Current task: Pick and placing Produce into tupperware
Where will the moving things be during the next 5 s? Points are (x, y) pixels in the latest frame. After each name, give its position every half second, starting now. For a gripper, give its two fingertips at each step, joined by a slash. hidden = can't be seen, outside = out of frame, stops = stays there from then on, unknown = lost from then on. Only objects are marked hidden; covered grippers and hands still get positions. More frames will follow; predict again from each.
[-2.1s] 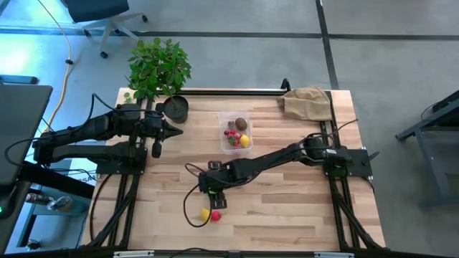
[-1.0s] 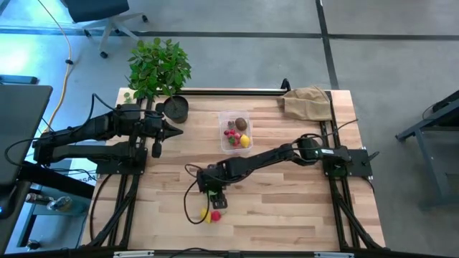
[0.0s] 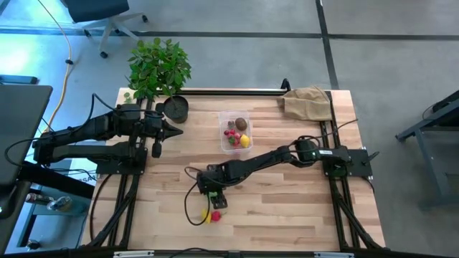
green lime: (213, 192) hidden hidden hidden hidden hidden (232, 125) stops
robot's right gripper: (211, 200)/(209, 186) (211, 197)/(209, 185) (211, 197)/(209, 186) (207, 193)/(205, 182) (211, 153)/(214, 142) (231, 132)/(236, 123) (231, 133)/(237, 126) (231, 133)/(236, 125) (230, 134)/(235, 125) (230, 132)/(235, 124) (240, 131)/(246, 121)

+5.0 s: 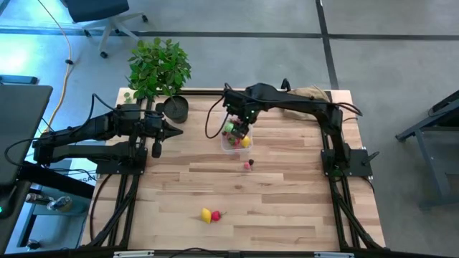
red radish: (216, 216) (216, 216) (216, 216) (216, 216) (216, 216) (216, 216) (216, 216) (216, 216) (216, 216) (227, 213) (240, 210)
robot's left gripper: (183, 132)/(183, 132) (183, 132)/(183, 132) (183, 132)/(183, 132) (180, 147)/(180, 148) (181, 173)/(181, 173) (184, 204)/(184, 204) (192, 219)/(192, 219) (205, 215)/(200, 220) (208, 209)/(199, 217) (208, 212)/(198, 219) (208, 215)/(198, 222)
robot's right gripper: (240, 131)/(246, 121) (247, 133)/(249, 127) (256, 142)/(257, 140) (272, 144)/(272, 143) (273, 140)/(273, 139) stops

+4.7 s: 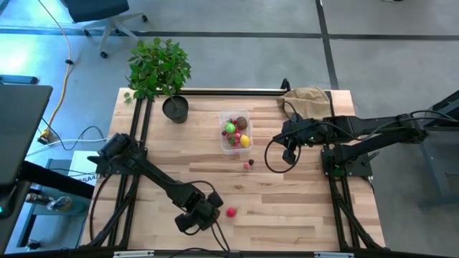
red radish: (231, 212) (242, 209) stops
robot's left gripper: (209, 214)/(199, 221) (207, 214)/(197, 222) (206, 207)/(197, 217) (208, 170)/(206, 180) (215, 165)/(212, 173) (218, 154)/(214, 162) (217, 150)/(214, 158) (221, 145)/(218, 153) (220, 144)/(218, 157) (222, 148)/(220, 161) (221, 149)/(218, 162)

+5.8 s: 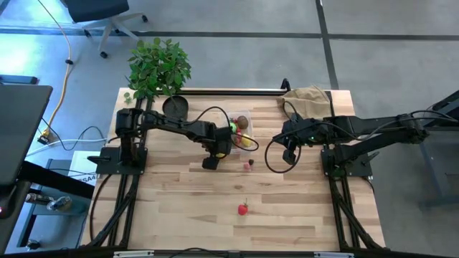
yellow lemon: (221, 153) (221, 153) (221, 153) (221, 153) hidden hidden hidden hidden hidden hidden (232, 146)
robot's left gripper: (221, 149)/(218, 162) (221, 150)/(219, 160) (221, 150)/(219, 158) (220, 150)/(218, 158) (218, 142)/(217, 151) (234, 124)/(233, 134) (237, 128)/(234, 137) (238, 135)/(236, 143) (238, 135)/(235, 144) (238, 132)/(235, 142) (229, 125)/(227, 133)

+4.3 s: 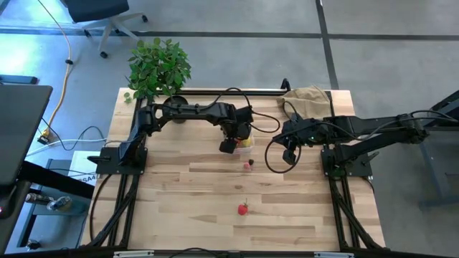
robot's left gripper: (238, 135)/(235, 144) (236, 125)/(233, 133) (219, 127)/(217, 135) (215, 166)/(212, 175) (230, 201)/(227, 210) (246, 203)/(246, 212) (249, 196)/(251, 204) (242, 205)/(245, 213) (241, 207)/(244, 215) (239, 202)/(243, 217) (240, 203)/(243, 219)

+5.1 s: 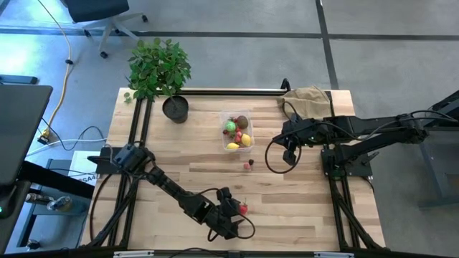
red radish: (242, 209) (243, 209) (243, 209) (243, 209) (243, 209) (245, 208) (243, 188) (235, 153) (236, 136) hidden hidden
robot's left gripper: (241, 203)/(244, 219) (244, 202)/(247, 218) (244, 201)/(247, 217) (244, 204)/(246, 214) (244, 204)/(246, 213) (245, 204)/(247, 213) (247, 185)/(249, 195) (237, 145)/(239, 155) (233, 128)/(232, 137) (238, 134)/(235, 143) (239, 138)/(236, 146)

